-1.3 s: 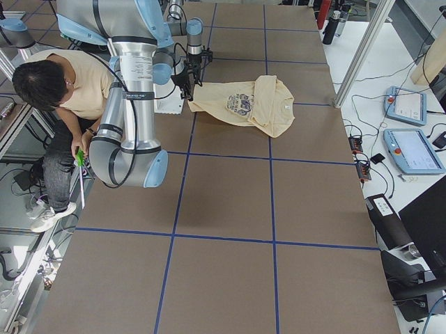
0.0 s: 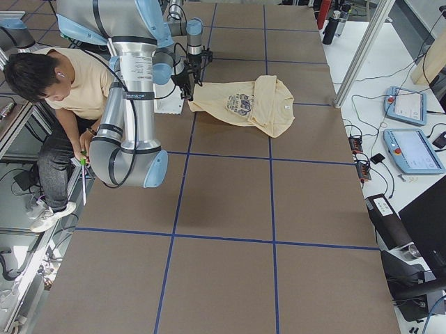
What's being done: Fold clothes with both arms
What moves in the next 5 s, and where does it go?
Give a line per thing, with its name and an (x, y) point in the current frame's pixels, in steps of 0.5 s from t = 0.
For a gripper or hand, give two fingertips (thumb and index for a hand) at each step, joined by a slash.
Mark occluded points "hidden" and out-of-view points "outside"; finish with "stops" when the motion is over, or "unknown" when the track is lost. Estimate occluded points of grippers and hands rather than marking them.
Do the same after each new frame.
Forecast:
pale yellow T-shirt: (251, 104) (243, 101) (236, 97) (228, 94) (232, 97) (238, 99) (243, 102) (245, 103) stops
green-handled reacher stick: (84, 177) (83, 178) (81, 179) (80, 179) (80, 178) (80, 176) (80, 174) (82, 170) (84, 166) (78, 177) (68, 181)
hand on the left: (84, 156)/(81, 162) (84, 151)/(81, 158) (85, 146)/(81, 154) (85, 142)/(81, 149) stops
hand on the right: (84, 145)/(86, 154) outside outside outside outside outside (99, 120)/(98, 125) stops
robot's left gripper: (196, 84)/(196, 85) (197, 81)/(197, 81) (193, 62)/(193, 62) (187, 44)/(187, 44) (191, 48)/(191, 48) (214, 53)/(214, 53) (235, 47)/(235, 47) (251, 54)/(251, 54) (261, 69)/(261, 69) (264, 72)/(264, 72) (260, 61)/(260, 66)
robot's right gripper: (191, 101)/(191, 101) (192, 101)/(192, 101) (189, 99)/(189, 99) (177, 93)/(177, 93) (187, 93)/(187, 93) (216, 93)/(216, 93) (240, 96)/(240, 96) (253, 100)/(253, 100) (261, 113)/(261, 113) (265, 117)/(265, 117) (267, 108)/(267, 118)

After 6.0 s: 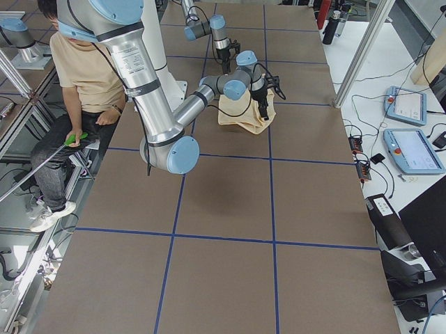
pale yellow T-shirt: (246, 106) (246, 105) (246, 105) (245, 104) (257, 92) (268, 81) stops
green-handled reacher stick: (40, 167) (40, 167) (40, 168) (40, 170) (53, 176) (63, 173) (52, 131) (52, 113) (64, 123) (71, 129) (74, 133)
hand on the left: (78, 141)/(70, 145) (78, 141)/(70, 145) (78, 141)/(70, 145) (78, 141)/(70, 145) (81, 138)/(74, 144) (82, 135)/(77, 143) (80, 131)/(76, 138) (80, 132)/(76, 139) (81, 138)/(78, 145) (83, 142)/(81, 148) (86, 143)/(85, 150)
robot's left gripper: (229, 74)/(227, 80) (228, 78)/(227, 83) (227, 81)/(227, 81) (234, 74)/(234, 74) (261, 62)/(261, 62) (293, 62)/(293, 62) (297, 59)/(296, 64) (291, 52)/(289, 60) stops
robot's right gripper: (266, 107)/(267, 120) (266, 107)/(266, 120) (266, 107)/(267, 120) (266, 107)/(266, 120) (265, 107)/(265, 120) (264, 107)/(265, 120) (261, 101)/(261, 113) (260, 87)/(257, 99) (255, 86)/(251, 96) (254, 91)/(251, 98) (254, 91)/(252, 98)

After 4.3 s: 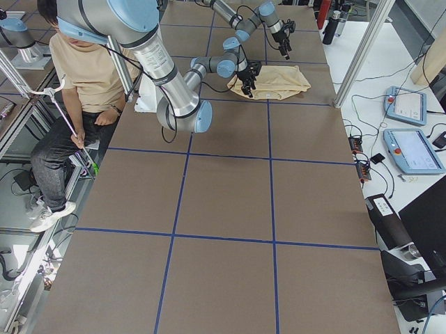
pale yellow T-shirt: (270, 82) (270, 82) (270, 82) (269, 83) (265, 87) (260, 91) (256, 95) stops
green-handled reacher stick: (70, 127) (73, 131) (76, 135) (78, 138) (79, 138) (79, 138) (80, 139) (81, 140) (83, 138) stops
hand on the left: (82, 141)/(79, 148) (84, 142)/(83, 149) (87, 144)/(87, 150) (88, 144)/(90, 151) (86, 142)/(88, 150) (84, 140)/(86, 148) (82, 139)/(84, 147) (82, 141)/(82, 148) (79, 132)/(79, 138) (78, 129)/(79, 135) (77, 129)/(80, 134)
hand on the right: (97, 118)/(95, 123) (97, 118)/(95, 123) (97, 118)/(95, 123) (96, 119)/(94, 124) (91, 123)/(89, 128) (86, 127)/(84, 133) (81, 131)/(79, 137) (81, 131)/(79, 138) (83, 129)/(80, 136) stops
robot's right gripper: (254, 90)/(251, 98) (254, 91)/(252, 98) (254, 92)/(252, 98) (254, 93)/(252, 98) (253, 96)/(253, 96) (246, 104)/(246, 105) (235, 108)/(235, 108) (233, 103)/(232, 108) (239, 91)/(238, 101) (241, 94)/(241, 101) (240, 99)/(241, 105)

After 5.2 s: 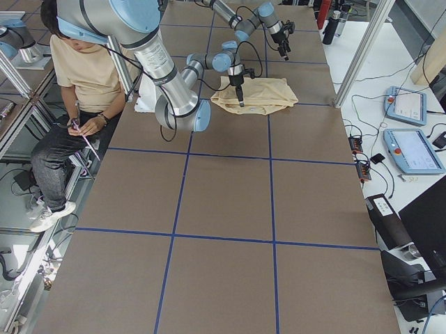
robot's left gripper: (289, 53)/(287, 61) (289, 53)/(287, 61) (289, 54)/(287, 61) (289, 54)/(287, 62) (289, 54)/(286, 62) (288, 54)/(286, 62) (288, 54)/(286, 62) (288, 54)/(286, 62) (288, 54)/(286, 62) (285, 56)/(283, 63) (259, 63)/(257, 67)
robot's right gripper: (241, 101)/(242, 107) (243, 113)/(246, 118) (239, 116)/(243, 122) (250, 98)/(253, 106) (266, 96)/(268, 104) (267, 101)/(268, 105) (268, 103)/(268, 104) (267, 108)/(267, 108) (266, 112)/(267, 114) (267, 102)/(269, 112) (255, 101)/(256, 114)

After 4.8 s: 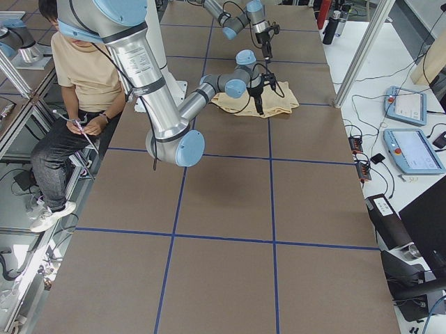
robot's left gripper: (272, 60)/(270, 64) (240, 70)/(238, 73) (227, 77)/(226, 80) (226, 79)/(226, 82) stops
robot's right gripper: (260, 102)/(262, 114) (250, 99)/(251, 112) (249, 100)/(250, 113) (249, 100)/(249, 113) (248, 100)/(249, 113) (248, 100)/(249, 113) (248, 99)/(248, 112) (238, 98)/(234, 110) (230, 102)/(226, 113) (229, 103)/(225, 111) (227, 104)/(224, 111)

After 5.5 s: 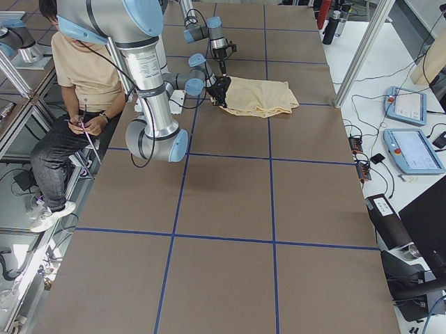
pale yellow T-shirt: (256, 98) (256, 98) (256, 98) (256, 97) (255, 97) (242, 94) (235, 92) (240, 94) (245, 96) stops
robot's left gripper: (225, 81)/(225, 81) (225, 81)/(225, 81) (225, 81)/(225, 81) (225, 81)/(225, 81) (225, 79)/(225, 79) (218, 65)/(218, 65) (210, 59)/(210, 59) (222, 65)/(222, 65) (242, 61)/(242, 61) (253, 69)/(253, 69) (256, 74)/(257, 75)
robot's right gripper: (226, 107)/(225, 108) (226, 107)/(225, 109) (226, 107)/(225, 110) (226, 109)/(226, 109) (225, 105)/(225, 105) (210, 95)/(210, 95) (207, 91)/(206, 92) (222, 94)/(222, 94) (237, 95)/(237, 95) (250, 97)/(250, 97) (261, 102)/(261, 102)

